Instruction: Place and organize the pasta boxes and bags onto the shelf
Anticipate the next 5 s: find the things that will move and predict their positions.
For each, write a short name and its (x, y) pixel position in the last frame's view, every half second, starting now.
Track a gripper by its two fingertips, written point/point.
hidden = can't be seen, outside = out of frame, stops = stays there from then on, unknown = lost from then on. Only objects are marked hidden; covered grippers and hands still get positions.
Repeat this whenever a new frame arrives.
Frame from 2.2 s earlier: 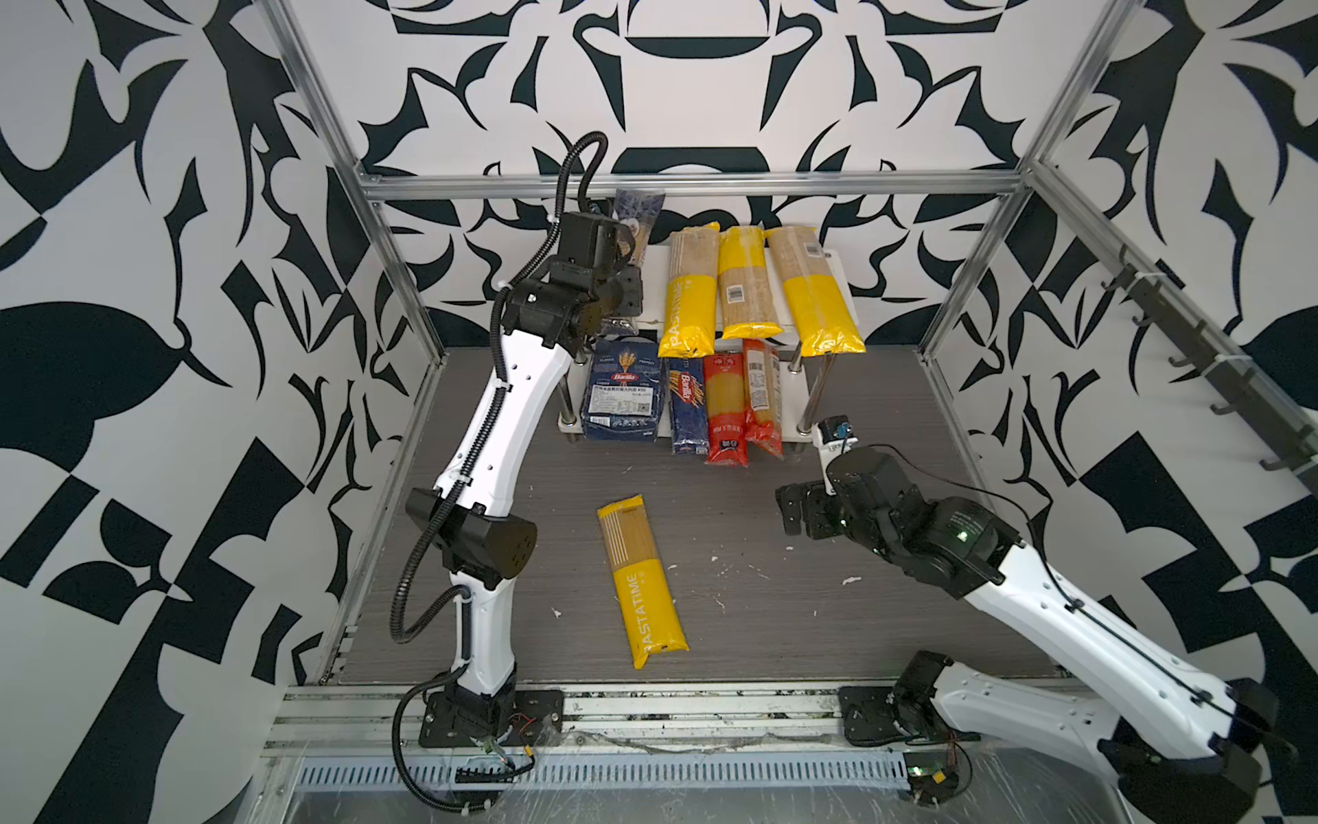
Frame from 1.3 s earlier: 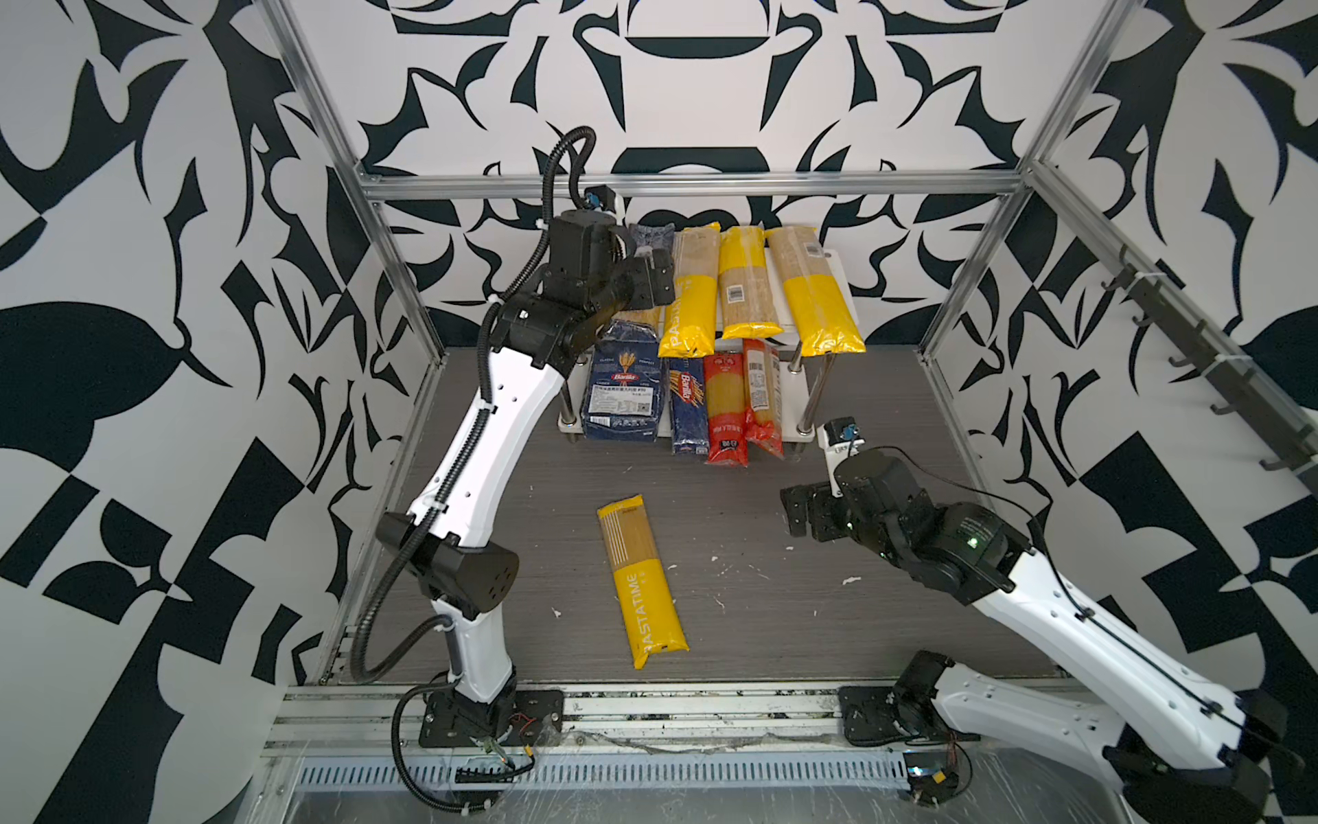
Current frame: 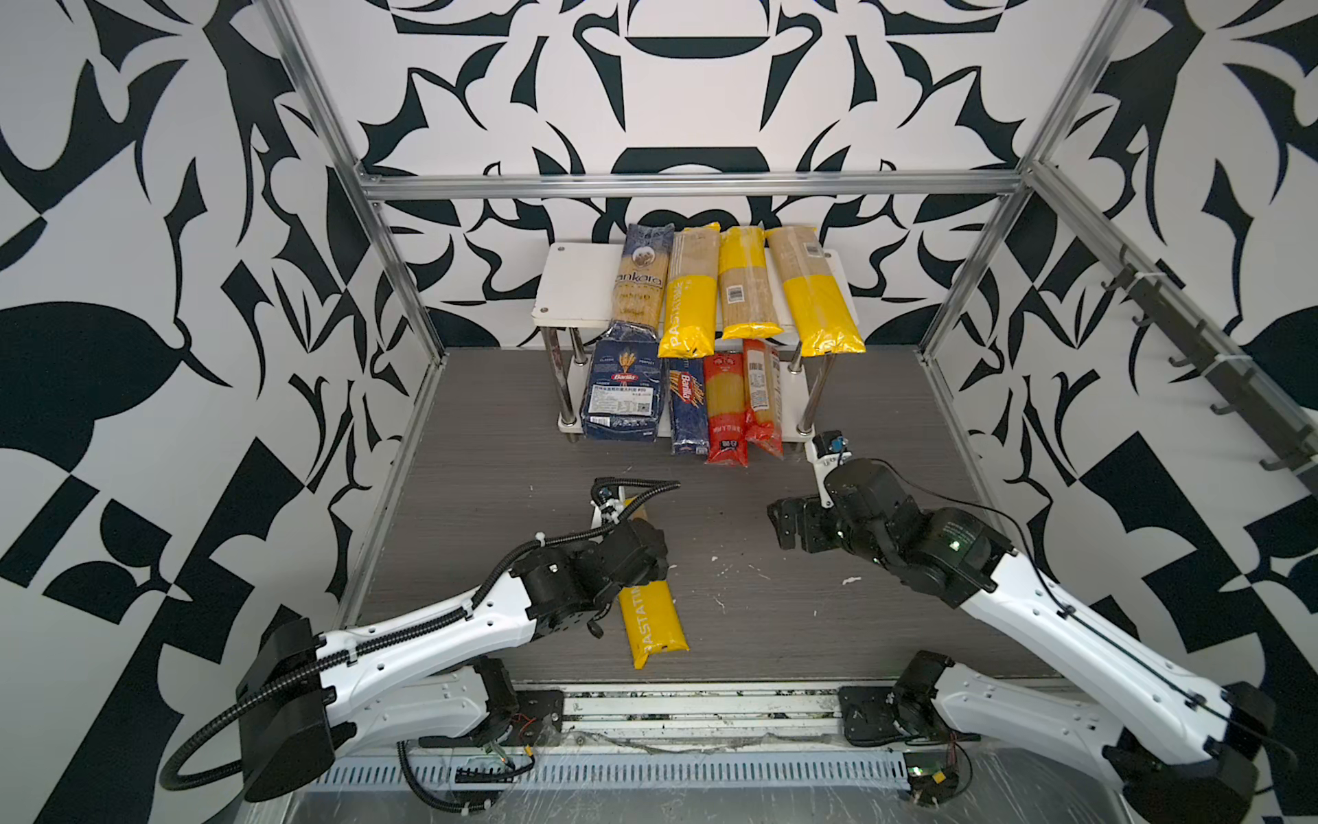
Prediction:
yellow spaghetti bag: (640, 581) (640, 581) (640, 581) (640, 581) (642, 578) (638, 566) (628, 556) stops
robot's left gripper: (600, 537)/(659, 537) (614, 565)/(672, 563) (611, 598)/(666, 593) (618, 587)/(669, 581) (616, 567)/(653, 559) (626, 547)/(648, 542) (590, 543)/(641, 534) (597, 595)/(652, 585) (605, 597)/(659, 585) (611, 594)/(664, 584) (609, 597)/(655, 589)

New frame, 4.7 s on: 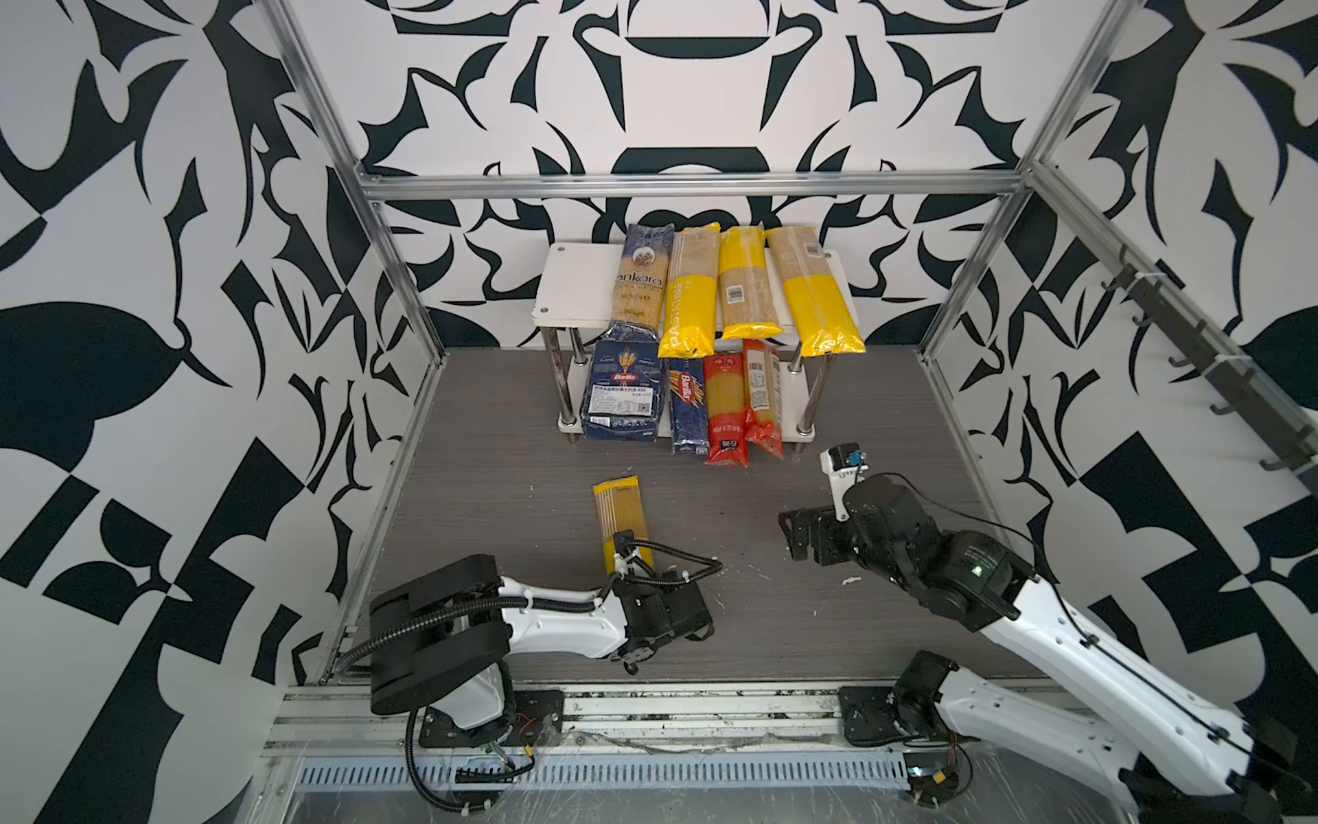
yellow spaghetti bag: (628, 556) (628, 556) (626, 552) (599, 574) (570, 578) (547, 553) (530, 507) (520, 442) (541, 366) (567, 297) (582, 277)
robot's left gripper: (610, 596)/(662, 586) (608, 597)/(654, 590) (616, 592)/(635, 589) (597, 607)/(620, 604) (556, 610)/(581, 606) (529, 590)/(556, 585) (510, 551)/(540, 546) (504, 494)/(535, 492) (513, 417)/(544, 419) (538, 336)/(567, 339) (557, 307)/(583, 309)
robot's right gripper: (780, 518)/(837, 509) (784, 520)/(841, 511) (784, 522)/(840, 513) (782, 522)/(838, 513) (776, 522)/(832, 512) (771, 515)/(827, 506) (764, 510)/(820, 498) (760, 502)/(815, 489) (760, 502)/(815, 488) (766, 496)/(823, 481) (779, 486)/(838, 474)

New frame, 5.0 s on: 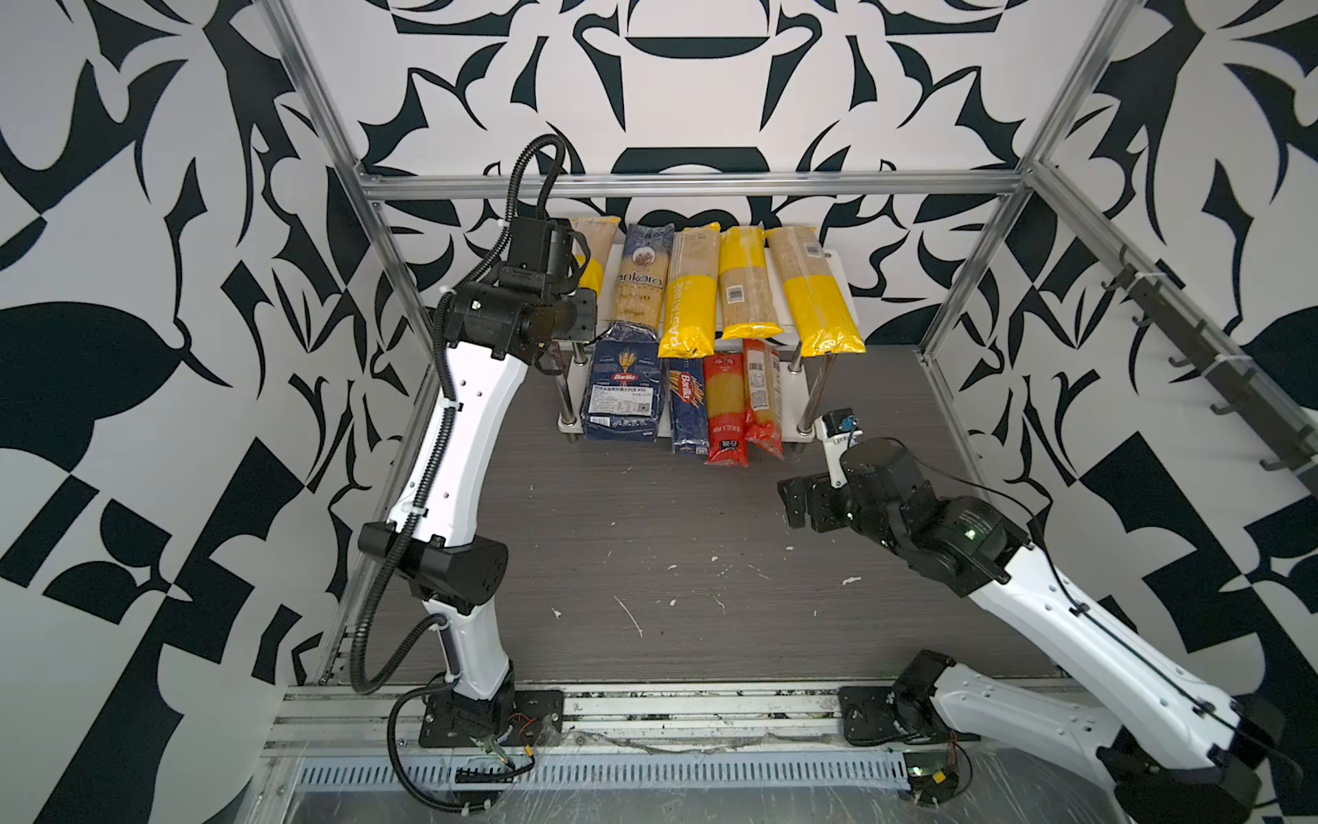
robot's left gripper: (557, 306)/(583, 308) (551, 286)/(601, 287) (523, 285)/(589, 282) (507, 460)/(566, 453) (509, 492)/(564, 480) (499, 496)/(554, 482) (481, 477)/(538, 463) (481, 475)/(536, 465) (474, 475)/(528, 467) stops
robot's right gripper: (780, 485)/(839, 473) (788, 479)/(849, 468) (788, 478)/(848, 468) (792, 502)/(850, 494) (793, 510)/(850, 507) (811, 487)/(869, 489) (833, 472)/(891, 480) (860, 466)/(916, 479) (858, 467)/(913, 479) (824, 456)/(873, 456) (825, 474)/(870, 474)

